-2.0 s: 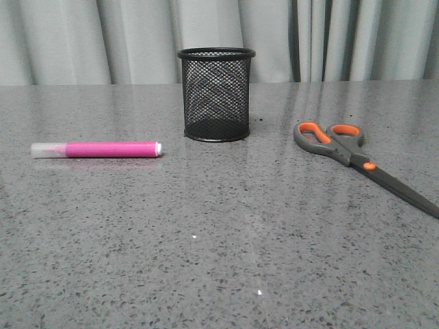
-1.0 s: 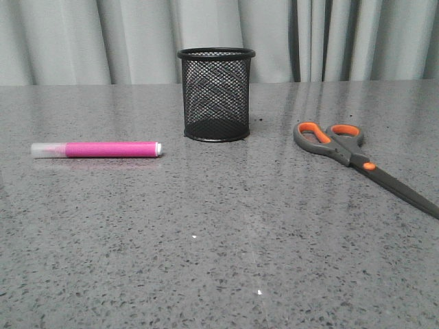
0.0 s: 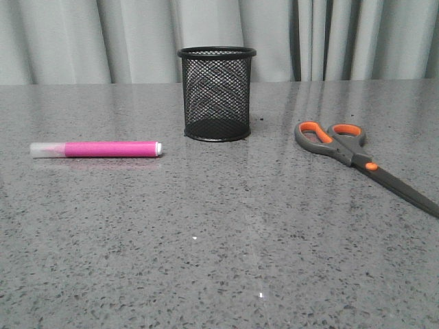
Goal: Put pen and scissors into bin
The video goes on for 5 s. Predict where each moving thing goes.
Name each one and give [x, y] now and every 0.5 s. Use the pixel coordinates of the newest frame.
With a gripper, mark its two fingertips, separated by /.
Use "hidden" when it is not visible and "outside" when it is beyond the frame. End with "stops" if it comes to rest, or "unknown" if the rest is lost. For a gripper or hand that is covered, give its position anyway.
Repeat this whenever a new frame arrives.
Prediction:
pink marker pen: [96, 149] [96, 149] [96, 149] [96, 149] [96, 149] [97, 144] [98, 131] hidden [226, 43] [217, 80] [219, 80]
robot's left gripper: outside outside outside outside/[14, 53] [100, 109]/[96, 127] [119, 143]/[114, 161] [123, 134]/[121, 137] outside [250, 27]/[255, 27] [239, 25]/[262, 25] outside

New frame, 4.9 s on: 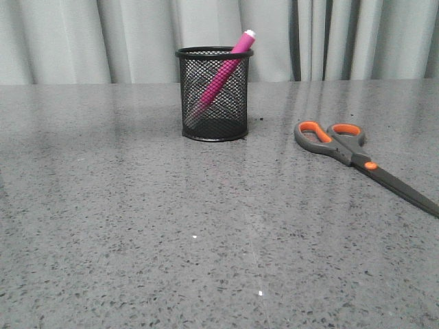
grey and orange scissors: [359, 161] [359, 161] [359, 161] [359, 161] [359, 161] [359, 161] [358, 156] [353, 43] hidden [211, 10] [219, 41]
robot's right gripper: outside outside [373, 77]/[407, 75] [342, 147]/[375, 141] [339, 146]/[372, 139] [331, 163]/[362, 155] [340, 159]/[356, 156] outside outside outside [207, 30]/[224, 30]

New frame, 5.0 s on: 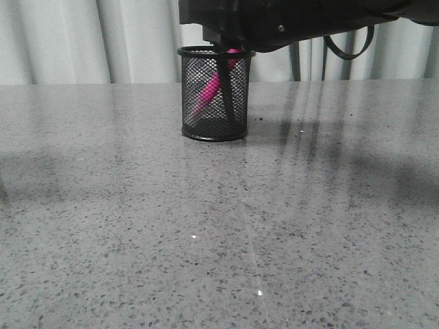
grey and orange scissors: [219, 41] [217, 52] [203, 60] stops
robot's right gripper: [207, 30]/[224, 30] [201, 28]/[230, 29] outside outside outside stops

